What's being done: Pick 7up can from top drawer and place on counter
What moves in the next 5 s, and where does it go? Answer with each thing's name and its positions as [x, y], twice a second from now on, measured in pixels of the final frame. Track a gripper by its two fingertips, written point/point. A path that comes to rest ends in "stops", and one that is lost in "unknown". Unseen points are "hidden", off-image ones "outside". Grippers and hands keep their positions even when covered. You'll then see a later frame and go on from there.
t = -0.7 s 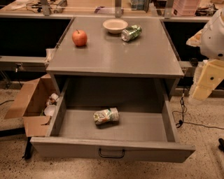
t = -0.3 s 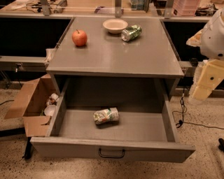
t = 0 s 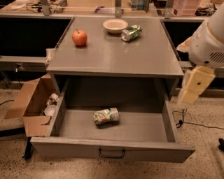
white and green 7up can: [106, 116] [106, 116] [106, 116] [106, 116] [106, 116] [106, 116] [106, 116] [105, 116] [104, 116] [106, 113] [115, 98]
robot gripper with yellow fingers: [182, 106]/[181, 94] [159, 116]/[158, 105] [144, 121]/[143, 111] [134, 124]/[134, 114] [126, 127]/[126, 116] [118, 129]/[117, 118] [110, 131]/[110, 117] [107, 129]/[108, 114] [105, 127]/[106, 111] [106, 123]/[108, 107] [115, 108]/[118, 89]

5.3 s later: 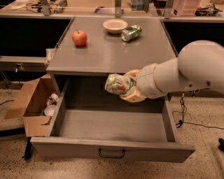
white and green 7up can: [123, 85] [129, 78] [131, 71] [132, 55] [131, 44] [137, 45] [143, 45] [148, 44] [151, 44] [152, 44] [151, 45]
robot gripper with yellow fingers: [122, 97]/[125, 75] [127, 91]/[131, 68] [128, 83]/[134, 60] [130, 67]/[136, 47] [129, 56]/[136, 38] [134, 54]/[141, 39] [138, 53]/[145, 39] [142, 51]/[150, 38] [145, 51]/[153, 37] [146, 51]/[153, 38] [143, 52]/[152, 38]

